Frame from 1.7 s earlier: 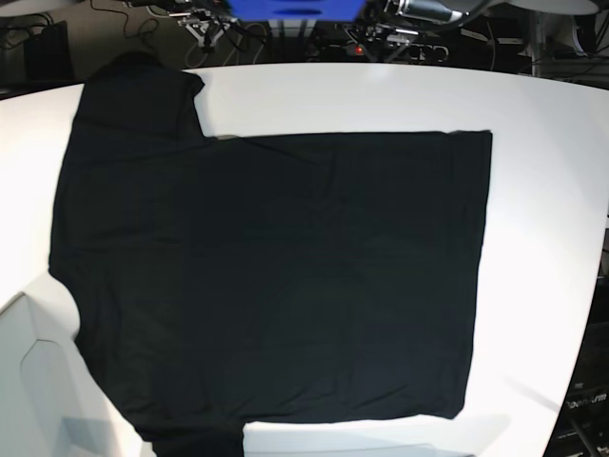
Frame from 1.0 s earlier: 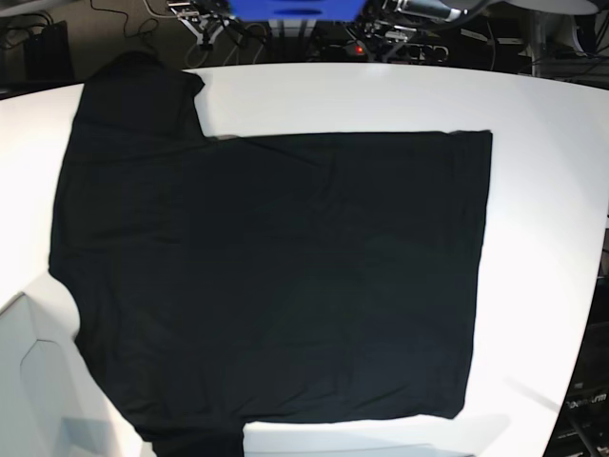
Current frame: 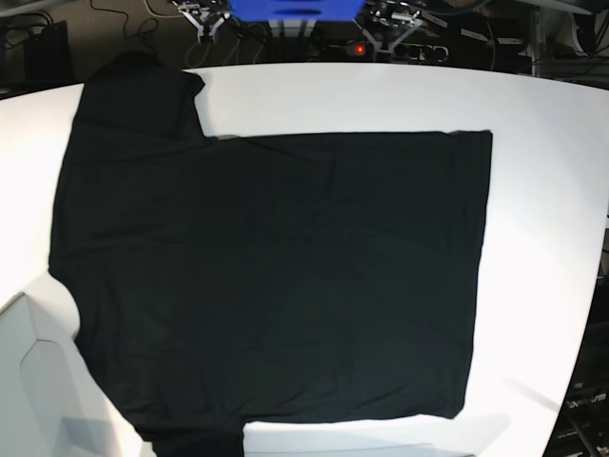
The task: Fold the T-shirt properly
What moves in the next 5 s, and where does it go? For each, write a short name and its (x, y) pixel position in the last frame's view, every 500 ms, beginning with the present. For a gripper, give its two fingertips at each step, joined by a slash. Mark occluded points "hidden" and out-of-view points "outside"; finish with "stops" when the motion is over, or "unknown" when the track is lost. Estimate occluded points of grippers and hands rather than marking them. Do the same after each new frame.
robot's left gripper: (376, 24)/(376, 24) (398, 3)/(398, 3) (410, 12)/(410, 12) (435, 52)/(425, 49) (459, 87)/(430, 81) (523, 129)/(485, 130) (524, 132)/(489, 136) (502, 134)/(468, 138) (503, 136)/(470, 140) (492, 136)/(481, 138) (482, 139)/(481, 140)
robot's right gripper: (219, 5)/(218, 5) outside outside (181, 26)/(179, 27) (184, 47)/(163, 49) (172, 85)/(148, 87) (160, 103)/(136, 104) (161, 107)/(136, 109) (161, 107)/(136, 108) (157, 107)/(132, 108) (105, 126)/(80, 124)

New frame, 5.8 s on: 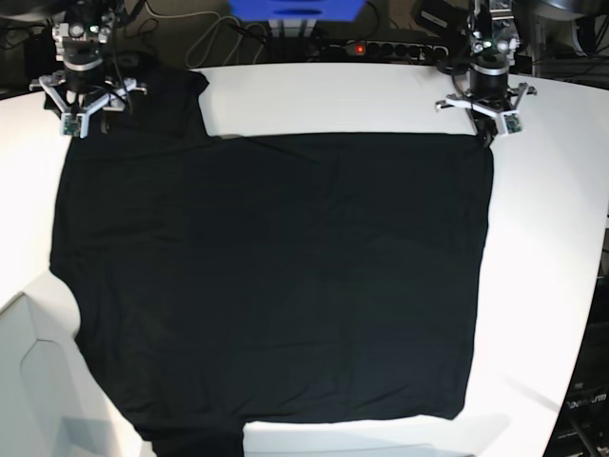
robot's left gripper: (483, 139)/(482, 139) (484, 139)/(482, 139) (484, 139)/(483, 139) (484, 139)/(483, 139) (485, 145)/(483, 145) (485, 149)/(484, 150) (485, 149)/(484, 149) (485, 149)/(484, 149) (485, 149)/(484, 149) (500, 156)/(498, 156) (509, 165)/(508, 165)
robot's right gripper: (107, 127)/(77, 125) (97, 117)/(69, 114) (100, 119)/(72, 116) (105, 119)/(103, 119) (81, 128)/(79, 128) (91, 122)/(70, 123) (94, 132)/(68, 132) (98, 124)/(74, 124) (87, 123)/(85, 123) (78, 141)/(76, 141) (76, 170)/(74, 170)

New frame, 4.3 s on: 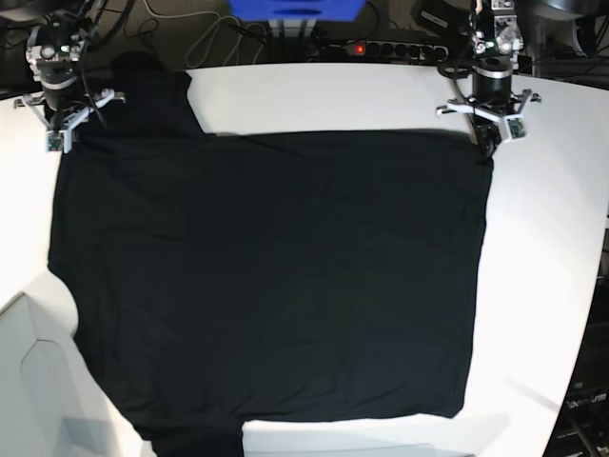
black T-shirt: (258, 265) (261, 268) (265, 288) (269, 307) (272, 320) (272, 323) stops
robot's left gripper: (486, 149)/(484, 149) (509, 156)/(507, 157) (513, 184)/(512, 185) (517, 249)/(515, 250) (512, 287)/(511, 287) (509, 283)/(507, 284) (508, 282)/(507, 283) (508, 286)/(507, 287) (526, 284)/(496, 298) (516, 253)/(486, 266) (505, 239)/(477, 252)
robot's right gripper: (79, 136)/(77, 136) (77, 156)/(75, 156) (72, 200)/(70, 199) (73, 262)/(71, 262) (79, 294)/(77, 294) (106, 310)/(105, 310) (97, 316)/(95, 316) (96, 326)/(95, 326) (107, 327)/(84, 326) (100, 311)/(76, 311) (95, 298)/(71, 298)

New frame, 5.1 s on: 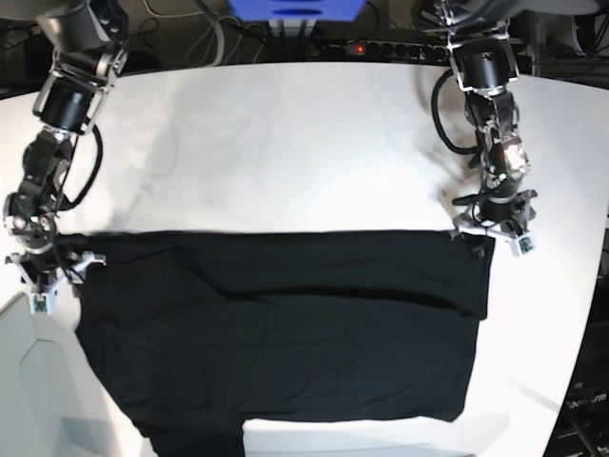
black T-shirt: (271, 327) (271, 327) (270, 324) (264, 305) (260, 272) (262, 280) (264, 308) (264, 272) (264, 237) (265, 216) (267, 208)
robot's left gripper: (502, 240)/(475, 253) (479, 247)/(477, 248) (480, 243)/(478, 243) (479, 227)/(477, 228) (485, 176)/(483, 176) (510, 212)/(508, 213) (523, 253)/(521, 254) (511, 190)/(509, 191) (500, 146)/(498, 146) (498, 124)/(496, 124) (506, 116)/(505, 116)
robot's right gripper: (83, 293)/(60, 293) (74, 267)/(52, 265) (73, 243)/(52, 240) (58, 221)/(55, 221) (45, 187)/(42, 187) (31, 233)/(28, 234) (20, 298)/(17, 298) (25, 198)/(22, 198) (49, 140)/(46, 141) (57, 117)/(54, 117) (57, 110)/(54, 111)

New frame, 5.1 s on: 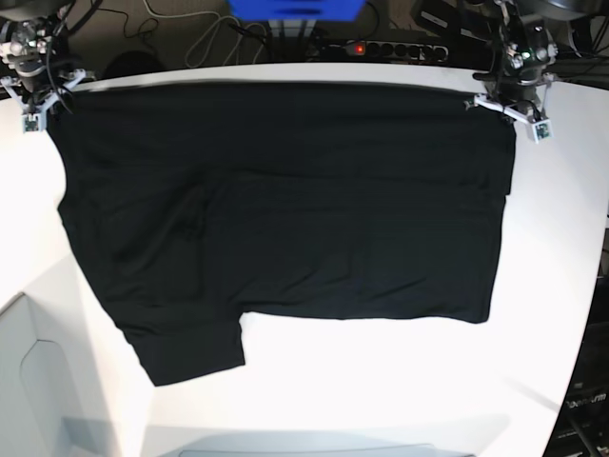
robot's left gripper: (506, 114)/(504, 114) (498, 108)/(496, 109) (507, 100)/(484, 108) (511, 102)/(478, 112) (542, 138)/(505, 155) (554, 216)/(521, 240) (533, 262)/(500, 283) (517, 285)/(484, 300) (507, 296)/(471, 307) (496, 296)/(479, 301) (488, 298)/(487, 298)
robot's right gripper: (57, 107)/(54, 107) (57, 105)/(54, 105) (69, 104)/(47, 107) (62, 114)/(33, 117) (62, 189)/(32, 192) (106, 299)/(78, 302) (115, 310)/(90, 306) (116, 305)/(96, 301) (109, 300)/(105, 299) stops

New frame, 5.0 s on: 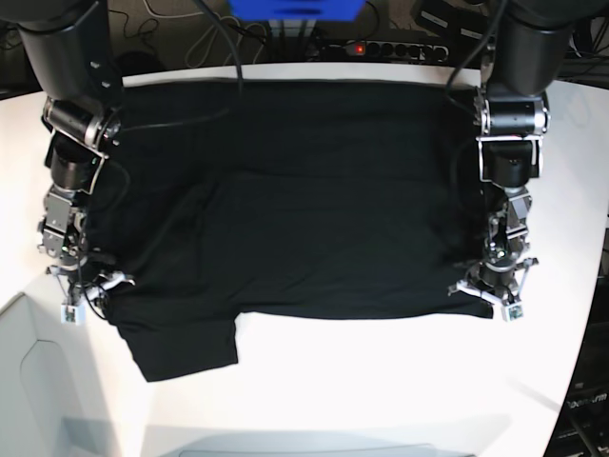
black T-shirt: (265, 206) (265, 205) (266, 197) (267, 183) (267, 174) stops
robot's left gripper: (488, 298)/(487, 298) (476, 300)/(475, 300) (499, 301)/(498, 302) (491, 246)/(490, 247) (502, 232)/(480, 238) (516, 255)/(493, 265) (496, 255)/(487, 259) (497, 265)/(496, 265) (497, 257)/(496, 258) stops
robot's right gripper: (110, 299)/(107, 298) (106, 305)/(103, 305) (88, 299)/(86, 299) (84, 245)/(81, 245) (81, 240)/(78, 240) (86, 240)/(72, 241) (86, 240)/(72, 241) (80, 256)/(66, 258) (102, 287)/(77, 291) (107, 260)/(84, 267) (107, 254)/(85, 260)

